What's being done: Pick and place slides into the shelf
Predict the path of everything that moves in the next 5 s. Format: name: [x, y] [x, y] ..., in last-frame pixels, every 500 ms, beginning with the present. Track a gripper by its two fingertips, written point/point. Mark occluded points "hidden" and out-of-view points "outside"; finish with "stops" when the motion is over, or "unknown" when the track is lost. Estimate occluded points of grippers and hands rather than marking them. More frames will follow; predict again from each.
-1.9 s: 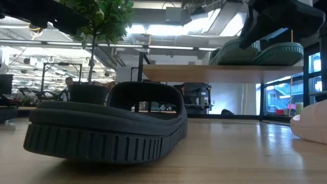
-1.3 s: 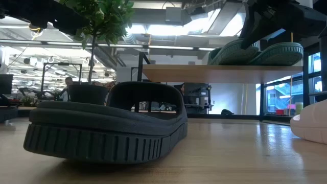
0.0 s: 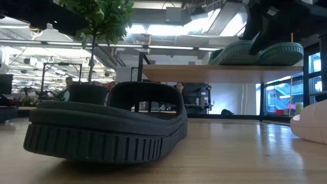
black slide: [108, 125] [108, 125] [108, 125] [108, 125] [108, 125] [108, 125] [123, 115] [160, 91] [197, 66] [160, 3] [179, 16]
robot's right gripper: [252, 54]/[244, 46] [244, 0]/outside outside [260, 4]/[251, 11] outside/[198, 0] [164, 38]/[162, 39] [158, 94]/[158, 84] [168, 97]/[168, 95] [172, 68]/[172, 67] outside [187, 16]/[187, 16]

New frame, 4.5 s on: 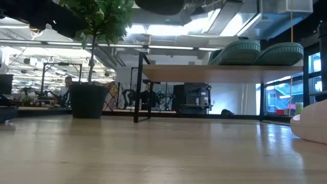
black slide: [160, 3] [179, 16] [193, 31] [196, 47] [197, 48] [198, 50] [200, 50] [202, 50] [202, 52] stops
robot's left gripper: [87, 26]/[73, 18] [87, 26]/[73, 19] [86, 29]/[72, 22] [85, 34]/[70, 28] stops
robot's right gripper: outside [187, 16]/[187, 16] [201, 24]/[201, 24] [199, 46]/[199, 46] [199, 47]/[199, 47] [199, 48]/[199, 47] [199, 49]/[200, 47] [199, 49]/[201, 47] [200, 51]/[202, 49] stops

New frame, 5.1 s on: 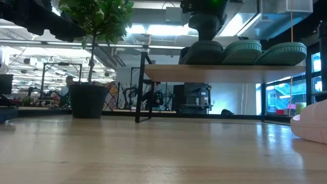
robot's left gripper: [85, 34]/[70, 28] [84, 35]/[70, 30] [84, 36]/[69, 30] [84, 38]/[69, 32] [83, 39]/[68, 34] [83, 40]/[68, 35] [83, 40]/[68, 35] [82, 41]/[67, 36] [83, 41]/[68, 36] [87, 31]/[73, 24] [88, 9]/[73, 7]
robot's right gripper: [200, 52]/[203, 50] [191, 38]/[197, 34] [191, 32]/[192, 37] [191, 32]/[190, 41] [195, 46]/[193, 53] [193, 47]/[191, 53] [189, 34]/[187, 41] outside/[202, 8] [248, 4]/[242, 15] [260, 13]/[252, 23] [263, 11]/[255, 23]

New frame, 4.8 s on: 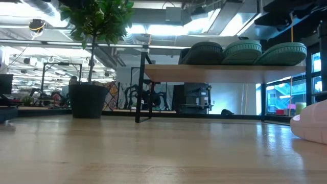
black slide: [5, 111] [5, 111] [5, 111] [5, 111] [11, 104] [42, 70] [73, 36] [108, 9] [150, 14] [156, 28] [161, 42]
robot's left gripper: outside [59, 26]/[36, 24] outside outside outside outside outside outside [151, 7]/[151, 7] [159, 28]/[159, 28] [163, 40]/[163, 40]
robot's right gripper: [263, 10]/[254, 22] [264, 11]/[255, 23] [264, 12]/[255, 23] [264, 13]/[255, 24] [264, 13]/[255, 24] [264, 12]/[255, 24] [264, 14]/[255, 25] [264, 14]/[255, 25] [263, 17]/[254, 27] [261, 21]/[252, 31] [261, 22]/[253, 32]

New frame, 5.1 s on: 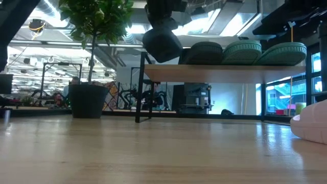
black slide: [162, 45] [154, 46] [154, 47] [153, 47] [152, 47] [151, 48] stops
robot's left gripper: [163, 40]/[163, 40] [152, 43]/[152, 43] [152, 45]/[152, 45] [155, 45]/[156, 46] [156, 46]/[157, 47] [157, 46]/[159, 49] [162, 41]/[164, 44] [155, 26]/[157, 27] [151, 22]/[152, 19] [122, 23]/[122, 21] [129, 40]/[130, 39]
robot's right gripper: [261, 23]/[253, 33] [262, 24]/[253, 33] [263, 26]/[254, 35] [263, 26]/[254, 35] [263, 27]/[254, 36] [263, 27]/[255, 37] [263, 27]/[255, 37] [266, 34]/[258, 43] [266, 44]/[258, 51] [266, 43]/[258, 51] [265, 40]/[257, 48]

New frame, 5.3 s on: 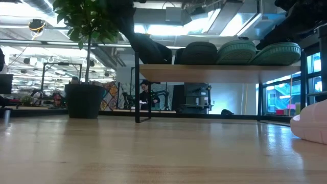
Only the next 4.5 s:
black slide: [150, 50] [153, 51] [154, 51] [155, 51] [158, 52] [161, 54] stops
robot's left gripper: [131, 42]/[133, 41] [132, 43]/[133, 42] [129, 47]/[131, 47] [133, 52]/[135, 52] [138, 51]/[141, 51] [141, 57]/[144, 58] [139, 56]/[142, 58] [137, 51]/[140, 52] [150, 32]/[153, 29] [146, 39]/[151, 36]
robot's right gripper: [264, 39]/[257, 48] [264, 39]/[256, 47] [264, 39]/[256, 47] [264, 39]/[256, 47] [264, 39]/[256, 47] [264, 39]/[256, 47] [260, 27]/[252, 37] [256, 15]/[247, 25] outside outside

